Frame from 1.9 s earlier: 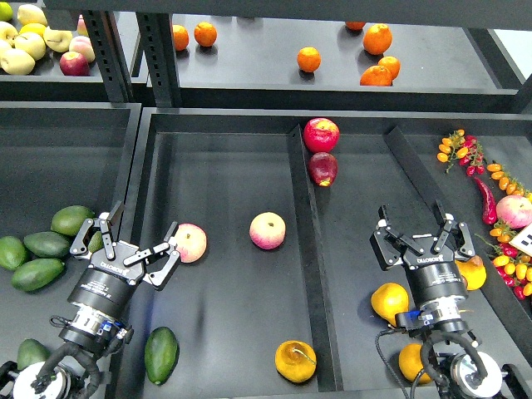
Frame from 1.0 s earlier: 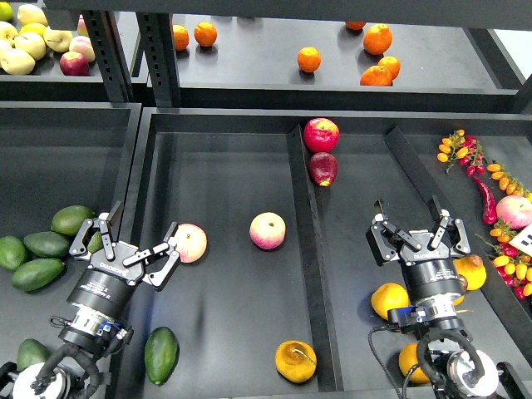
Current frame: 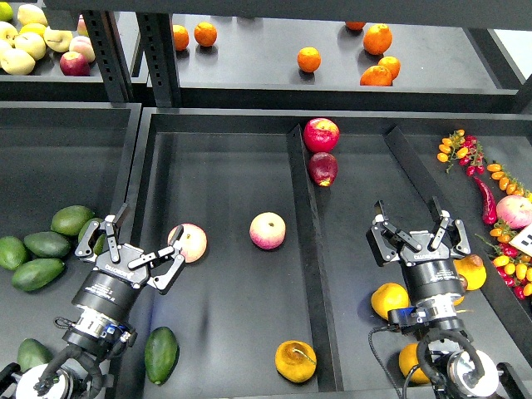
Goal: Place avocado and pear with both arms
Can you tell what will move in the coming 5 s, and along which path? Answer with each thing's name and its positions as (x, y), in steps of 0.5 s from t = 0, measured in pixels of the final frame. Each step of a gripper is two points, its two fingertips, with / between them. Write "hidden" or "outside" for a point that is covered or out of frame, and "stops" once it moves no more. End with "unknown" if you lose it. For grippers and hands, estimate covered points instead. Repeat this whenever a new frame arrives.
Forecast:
robot's left gripper: (161, 202)/(208, 229) (230, 181)/(255, 232) (234, 240)/(215, 289) (242, 292)/(198, 319) (216, 317)/(168, 333) (197, 332)/(149, 342) (180, 330)/(133, 340) (167, 336)/(120, 345) (170, 345)/(123, 354) (172, 352)/(125, 361) (173, 357)/(139, 365)

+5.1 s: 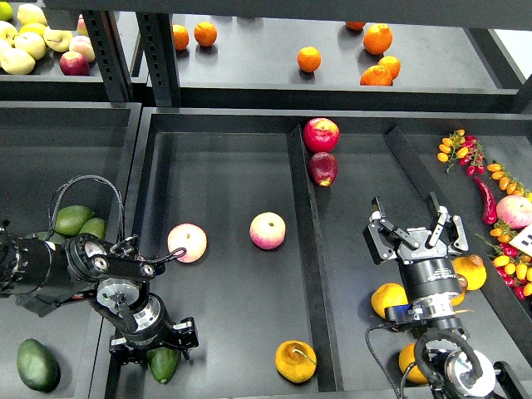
green avocado: (163, 356) (165, 354) (169, 346) (162, 328) (140, 300) (119, 268) (43, 269) (8, 297) (11, 328) (23, 335) (31, 334)
dark green avocado: (38, 365) (38, 365) (38, 365) (38, 365) (38, 365) (38, 365) (38, 365) (38, 365) (39, 365) (45, 372) (47, 375)
robot's left gripper: (173, 358)/(142, 365) (167, 369)/(151, 372) (171, 366)/(162, 368) (161, 334)/(151, 336) (134, 290)/(124, 293) (63, 249)/(52, 255) (13, 274)/(1, 280) (11, 313)/outside (21, 339)/(4, 349) (36, 335)/(7, 354) (60, 301)/(19, 335)
robot's right gripper: (425, 202)/(378, 204) (425, 202)/(378, 204) (425, 202)/(378, 204) (425, 202)/(377, 204) (425, 202)/(377, 203) (426, 193)/(378, 196) (420, 147)/(370, 150) (418, 145)/(369, 149) (418, 145)/(369, 149) (416, 147)/(367, 152) (407, 155)/(359, 160)

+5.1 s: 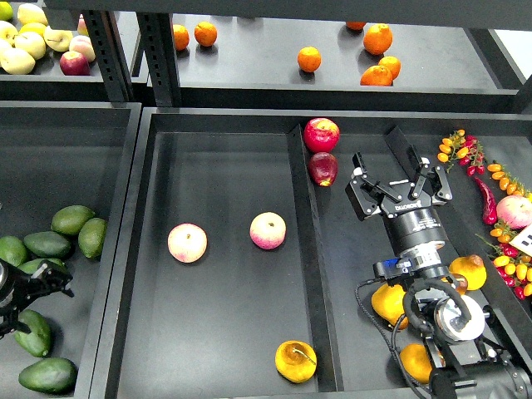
robot's left gripper: (68, 286)/(30, 320) (91, 214)/(68, 255) (125, 167)/(130, 214) (155, 169)/(185, 209) (146, 182)/(183, 216) (131, 200)/(171, 232) (125, 216)/(165, 247) stops
robot's right gripper: (407, 158)/(359, 163) (393, 183)/(347, 190) (378, 209)/(335, 223) (365, 241)/(330, 272) (343, 254)/(323, 300) (328, 268)/(319, 316) (312, 300)/(313, 350) (311, 331)/(317, 382) (302, 328)/(308, 377) (298, 324)/(302, 372) (295, 324)/(298, 371)

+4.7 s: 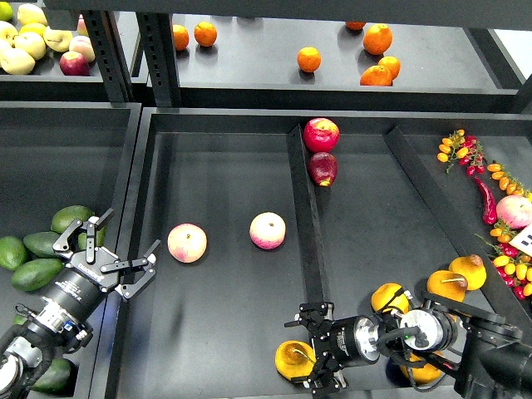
yellow pear: (296, 361) (296, 358) (295, 354) (292, 350) (294, 340) (325, 302) (345, 298) (362, 318) (380, 343) stops
robot's right gripper: (294, 323)/(297, 370) (292, 326)/(295, 370) (292, 331)/(293, 357) (283, 338)/(283, 343) (275, 315)/(275, 320) (326, 279)/(325, 284) (356, 315)/(355, 320) (368, 327)/(367, 334) (377, 322)/(374, 349) (377, 303)/(370, 347) (351, 186)/(321, 220)

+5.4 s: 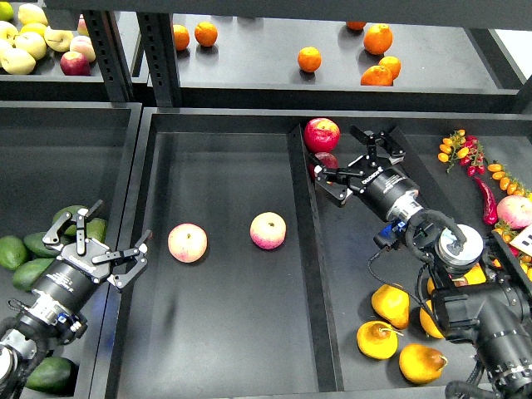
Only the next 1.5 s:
robot's left gripper: (113, 208)/(156, 237) (98, 167)/(143, 190) (86, 203)/(129, 218) (77, 177)/(128, 200)
robot's right gripper: (355, 135)/(317, 157) (381, 138)/(341, 154) (419, 198)/(376, 205) (389, 186)/(343, 197)

